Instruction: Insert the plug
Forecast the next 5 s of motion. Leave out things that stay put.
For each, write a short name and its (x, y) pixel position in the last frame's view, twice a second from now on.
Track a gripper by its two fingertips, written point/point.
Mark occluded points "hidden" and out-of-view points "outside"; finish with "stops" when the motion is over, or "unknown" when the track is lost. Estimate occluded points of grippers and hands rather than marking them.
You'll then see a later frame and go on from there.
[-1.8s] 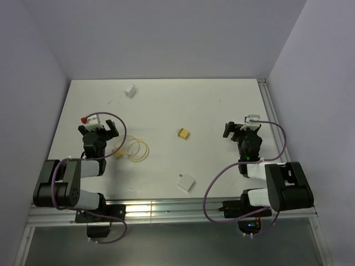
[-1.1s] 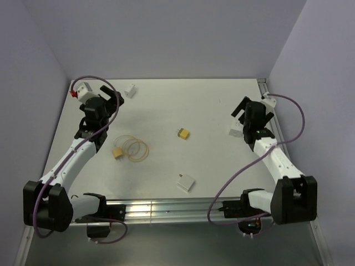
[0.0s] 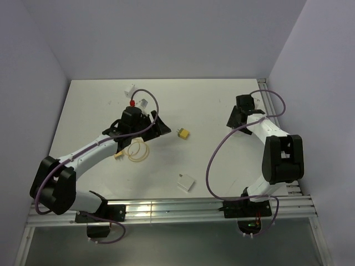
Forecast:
white cube socket: (236, 129) (232, 129) (226, 130) (218, 131) (216, 132) (218, 131) (220, 131) (221, 130) (219, 130) (216, 131) (215, 131)
robot's left gripper: (158, 134)/(169, 130) (162, 135)/(173, 131) (163, 135)/(175, 131) (166, 132)/(179, 128) (168, 131)/(182, 129) (172, 135)/(186, 135) (176, 130)/(189, 132) stops
robot's right gripper: (233, 127)/(245, 132) (231, 126)/(242, 130) (222, 128)/(233, 132) (213, 131)/(223, 134) (216, 130)/(225, 135) (218, 129)/(226, 134) (220, 128)/(228, 134) (221, 128)/(229, 134) (221, 129)/(229, 134) (213, 129)/(224, 133) (212, 128)/(223, 132)

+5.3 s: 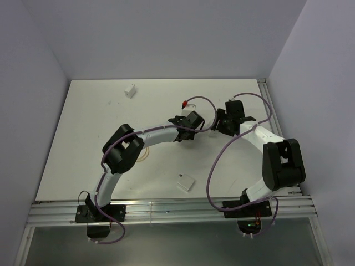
yellow plug adapter: hidden hidden (187, 134) hidden hidden (194, 139) (189, 146) (186, 153) (186, 154) (181, 147) (178, 142)
robot's left gripper: (179, 133)/(188, 134) (172, 131)/(182, 132) (181, 133)/(189, 135) (188, 134)/(197, 137) (188, 134)/(196, 136) (171, 132)/(184, 137) (175, 150)/(181, 157) (179, 151)/(183, 157) (181, 153)/(182, 154) (174, 145)/(175, 145) (174, 142)/(175, 143)
robot's right gripper: (212, 129)/(222, 132) (213, 128)/(226, 132) (204, 124)/(213, 127) (191, 130)/(198, 133) (192, 132)/(196, 133) (194, 133)/(198, 134) (186, 143)/(189, 141) (185, 150)/(186, 148) (184, 150)/(185, 148) (184, 147)/(186, 144) (182, 141)/(183, 138)

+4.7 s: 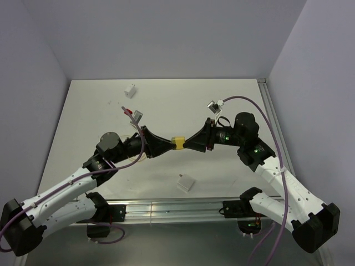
yellow plug adapter: (178, 143) (179, 142) (179, 141) (179, 137) (199, 124) (222, 122) (222, 123) (218, 126) stops
robot's left gripper: (174, 143)/(174, 144) (175, 142)/(175, 142) (175, 141)/(175, 141) (174, 140)/(176, 141) (161, 138)/(172, 135) (171, 144)/(183, 141) (179, 145)/(190, 141) (185, 140)/(195, 136) stops
robot's right gripper: (183, 144)/(185, 141) (181, 141)/(182, 139) (180, 140)/(181, 138) (180, 139)/(181, 138) (199, 118)/(205, 118) (223, 122)/(228, 120) (220, 123)/(224, 120) (216, 125)/(221, 123) stops

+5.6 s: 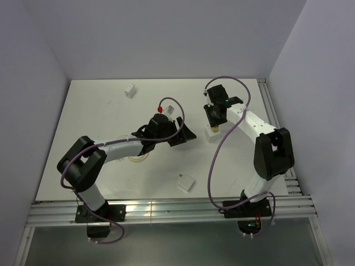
flat white charger: (186, 182) (186, 182) (186, 182) (186, 182) (186, 182) hidden hidden hidden hidden (180, 144) (183, 143)
robot's left gripper: (186, 140)/(195, 136) (186, 140)/(195, 136) (185, 141)/(195, 137) (183, 138)/(193, 134) (176, 145)/(189, 145) (175, 171)/(189, 176) (177, 176)/(192, 182) (179, 178)/(192, 183) (180, 176)/(191, 181) (173, 143)/(183, 142) (176, 143)/(186, 137)
robot's right gripper: (213, 127)/(217, 125) (212, 125)/(217, 124) (211, 122)/(216, 121) (210, 127)/(222, 124) (216, 108)/(236, 108) (218, 121)/(236, 124) (221, 124)/(239, 127) (221, 126)/(239, 129) (219, 127)/(237, 130) (204, 146)/(216, 145) (189, 151)/(198, 148)

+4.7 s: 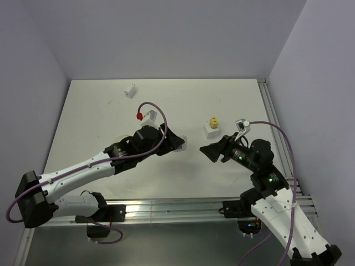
flat white charger: (180, 144) (185, 143) (182, 142) (185, 144) (190, 152) (189, 157) (189, 157) (190, 160) (191, 167) (187, 166) (186, 167)
robot's left gripper: (173, 144)/(183, 140) (178, 145)/(187, 139) (177, 144)/(185, 137) (174, 144)/(186, 134) (161, 142)/(173, 141) (178, 150)/(184, 158) (183, 154)/(184, 157) (185, 154)/(187, 157) (182, 159)/(184, 162) stops
robot's right gripper: (200, 148)/(209, 145) (183, 149)/(193, 147) (182, 143)/(189, 142) (183, 142)/(187, 142) (195, 151)/(199, 150) (191, 160)/(193, 156) (192, 159)/(193, 155) (189, 157)/(192, 151) (188, 163)/(190, 157) (188, 165)/(190, 158) (188, 167)/(187, 161)

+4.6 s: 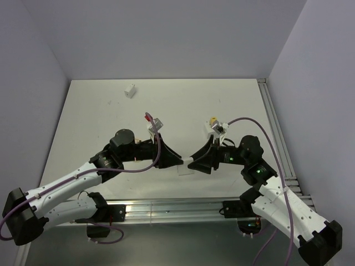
flat white charger: (186, 166) (186, 167) (201, 152) (229, 142) (236, 140) (236, 138) (237, 138) (236, 139) (235, 139) (234, 139) (231, 141)
robot's left gripper: (181, 157)/(183, 160) (181, 157)/(183, 160) (167, 139)/(179, 146) (177, 136)/(192, 143) (196, 130)/(207, 144) (203, 121)/(212, 135) (206, 121)/(214, 133) (206, 123)/(213, 134) (203, 126)/(210, 137) (204, 125)/(209, 134) (203, 126)/(209, 133)
robot's right gripper: (188, 165)/(189, 158) (188, 167)/(187, 162) (196, 151)/(199, 150) (229, 142)/(235, 144) (234, 137)/(240, 139) (235, 138)/(241, 140) (234, 139)/(240, 140) (233, 139)/(239, 140) (232, 140)/(238, 141) (231, 140)/(237, 141) (229, 141)/(235, 142)

